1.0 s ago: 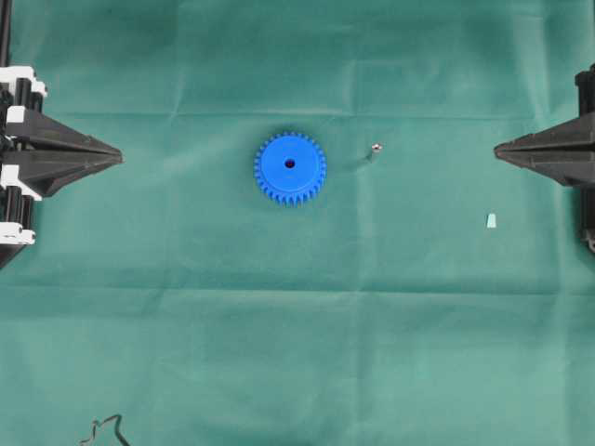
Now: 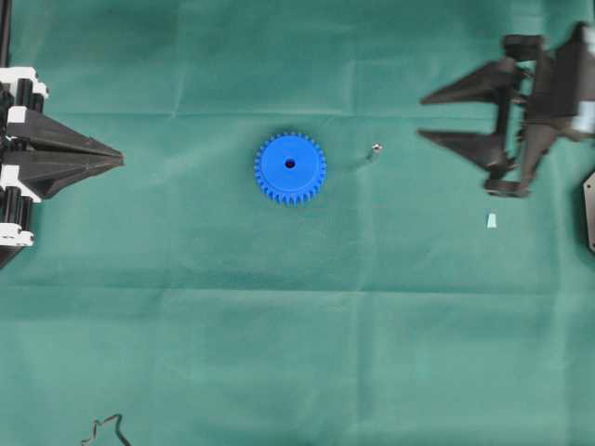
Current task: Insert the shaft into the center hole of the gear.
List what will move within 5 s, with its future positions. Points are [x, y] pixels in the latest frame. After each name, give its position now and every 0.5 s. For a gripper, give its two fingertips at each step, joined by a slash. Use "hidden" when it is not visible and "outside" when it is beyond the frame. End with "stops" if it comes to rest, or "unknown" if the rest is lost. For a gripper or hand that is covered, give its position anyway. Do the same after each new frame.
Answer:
small metal shaft: [375, 151] [375, 151] [375, 151] [375, 146] [375, 140] [376, 128] [322, 139] [302, 142] [294, 143] [287, 146] [283, 157]
right gripper: [420, 101]/[417, 132] [381, 107]/[374, 155] [376, 117]/[368, 162] [372, 123]/[367, 152] [368, 128]/[366, 143] [366, 119]/[365, 132] [312, 130]/[312, 144] [292, 134]/[292, 148] [284, 134]/[284, 148] [276, 138]/[276, 151] [274, 150]/[274, 163]

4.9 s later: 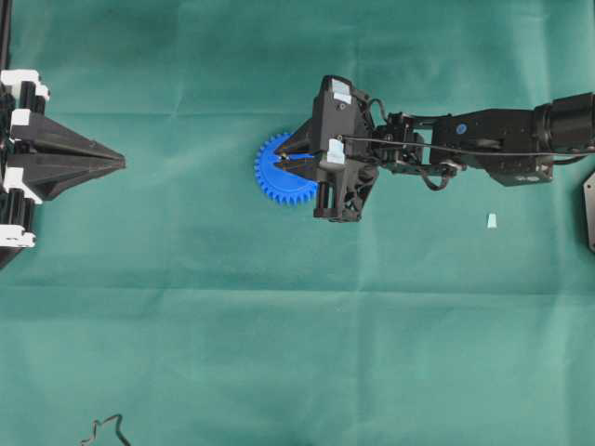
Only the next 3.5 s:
right gripper: [274, 151]/[274, 164] [271, 146]/[271, 159] [273, 143]/[273, 156] [278, 145]/[276, 159] [277, 148]/[276, 162] [280, 152]/[279, 166] [283, 146]/[280, 171] [284, 127]/[279, 171]

